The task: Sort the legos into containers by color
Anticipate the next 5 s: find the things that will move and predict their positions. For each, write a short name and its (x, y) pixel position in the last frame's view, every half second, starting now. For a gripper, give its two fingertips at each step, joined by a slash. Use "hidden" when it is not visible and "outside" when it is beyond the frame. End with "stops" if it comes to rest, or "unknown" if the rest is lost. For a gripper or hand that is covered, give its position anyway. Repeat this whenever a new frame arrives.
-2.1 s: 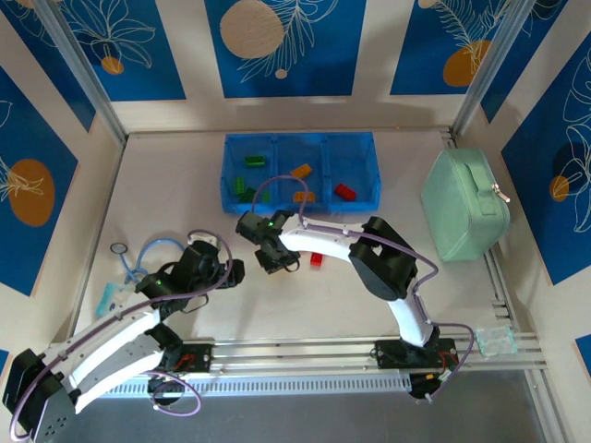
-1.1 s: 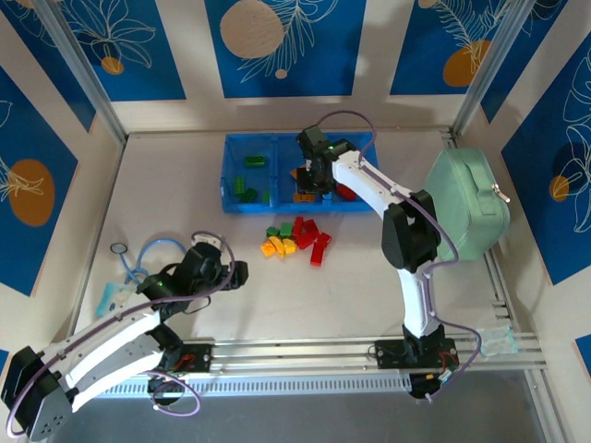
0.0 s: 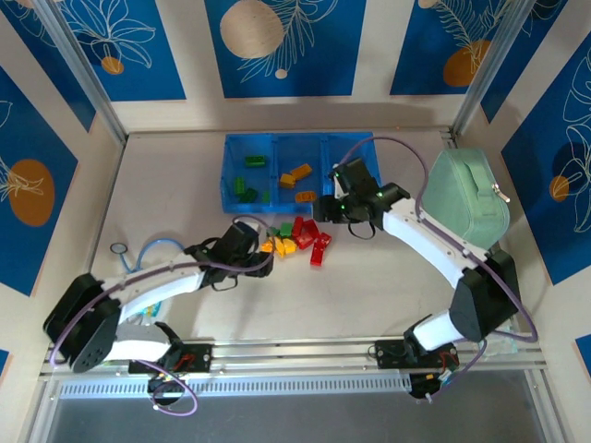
small yellow lego brick: (268, 248) hidden hidden hidden hidden hidden hidden (286, 189) stops
robot's left gripper: (245, 258)/(267, 262) (259, 247)/(276, 251) (262, 245)/(277, 248) (262, 248)/(273, 251) (274, 211)/(285, 214) (290, 179)/(301, 181) (273, 182)/(297, 187) (251, 217)/(275, 221) (233, 251)/(257, 253) (231, 257)/(255, 258) (232, 257)/(255, 259)
robot's right gripper: (319, 212)/(337, 211) (345, 232)/(362, 234) (349, 241)/(365, 243) (350, 242)/(366, 244) (351, 245)/(367, 248) (354, 249)/(370, 252) (351, 253)/(369, 257) (327, 256)/(345, 257) (311, 255)/(328, 254) stops

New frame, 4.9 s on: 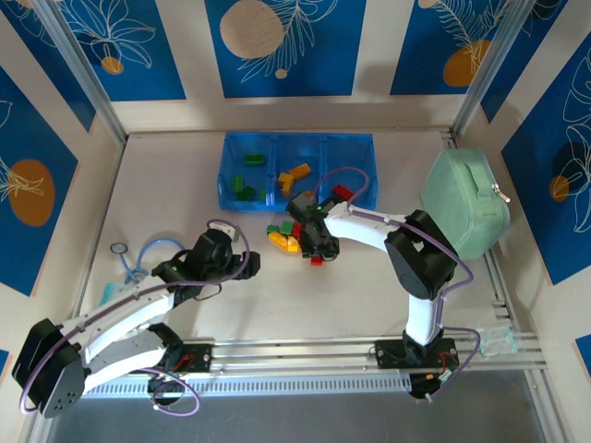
long red lego brick: (317, 256) (321, 252) (350, 200) (352, 186) (356, 193) stops
robot's left gripper: (232, 257)/(255, 259) (232, 258)/(255, 259) (235, 260)/(259, 263) (241, 265)/(264, 268) (243, 265)/(266, 268) (258, 253)/(282, 255) (268, 238)/(286, 237) (271, 233)/(286, 232) (262, 241)/(276, 240) (253, 241)/(274, 240) (259, 240)/(278, 239)
robot's right gripper: (313, 254)/(324, 253) (317, 252)/(328, 252) (343, 206)/(355, 208) (349, 177)/(360, 179) (342, 181)/(361, 183) (348, 222)/(367, 225) (357, 239)/(376, 243) (364, 242)/(382, 246) (367, 245)/(385, 249) stops

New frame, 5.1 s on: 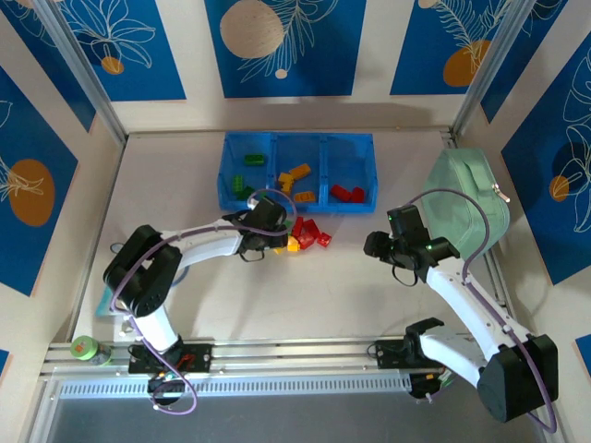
long yellow lego brick: (278, 245) (278, 245) (268, 258) (268, 258) hidden hidden hidden hidden hidden (308, 182) (308, 182)
robot's left gripper: (261, 239)/(280, 237) (266, 240)/(281, 239) (255, 249)/(272, 250) (259, 252)/(279, 253) (259, 258)/(272, 259) (265, 237)/(276, 238) (284, 188)/(295, 189) (282, 176)/(305, 179) (261, 213)/(279, 215) (258, 229)/(274, 231) (263, 223)/(279, 225)

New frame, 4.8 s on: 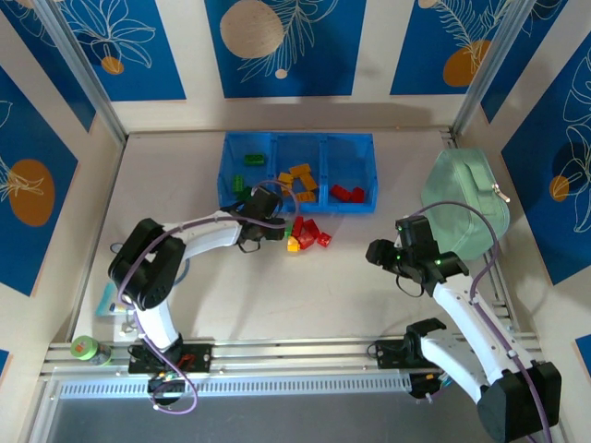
robot's left gripper: (261, 228)/(277, 229) (264, 221)/(280, 222) (261, 224)/(274, 225) (261, 227)/(270, 228) (253, 215)/(262, 215) (240, 178)/(261, 178) (257, 209)/(279, 212) (271, 230)/(290, 232) (275, 228)/(288, 229) (265, 226)/(274, 227) (227, 185)/(237, 184)

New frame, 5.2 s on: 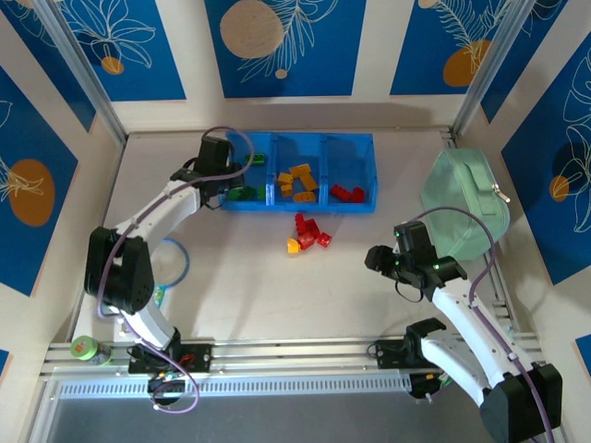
small yellow lego brick: (293, 245) (293, 245) hidden hidden hidden hidden hidden hidden (297, 188) stops
robot's left gripper: (227, 176)/(236, 174) (230, 187)/(253, 184) (275, 230)/(296, 232) (286, 240)/(301, 241) (281, 244)/(295, 245) (284, 243)/(291, 244) (287, 225)/(294, 226) (284, 175)/(302, 175) (274, 204)/(295, 206) (259, 254)/(280, 260) (244, 265)/(265, 270)
robot's right gripper: (372, 259)/(388, 265) (371, 259)/(387, 265) (363, 260)/(380, 265) (363, 261)/(380, 266) (363, 260)/(380, 265) (363, 260)/(380, 265) (364, 262)/(381, 267) (365, 262)/(381, 267) (362, 266)/(380, 272) (334, 245)/(355, 246) (317, 244)/(335, 238)

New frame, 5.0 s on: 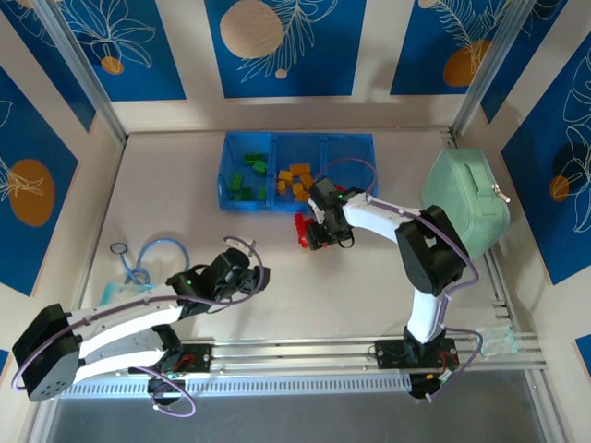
small red lego brick: (324, 240) (324, 240) hidden hidden (334, 197) stops
robot's left gripper: (243, 265)/(264, 270) (241, 265)/(262, 270) (241, 265)/(262, 270) (238, 266)/(258, 271) (238, 266)/(259, 271) (267, 236)/(289, 238) (287, 217)/(304, 217) (288, 220)/(302, 220) (285, 226)/(292, 226) (314, 182)/(320, 182) (337, 174)/(345, 175)
robot's right gripper: (317, 244)/(334, 238) (319, 243)/(332, 236) (326, 233)/(335, 229) (349, 183)/(362, 181) (340, 189)/(363, 187) (342, 229)/(363, 228) (350, 239)/(371, 240) (355, 244)/(374, 246) (354, 244)/(373, 246) (359, 250)/(376, 253) (359, 257)/(376, 261)

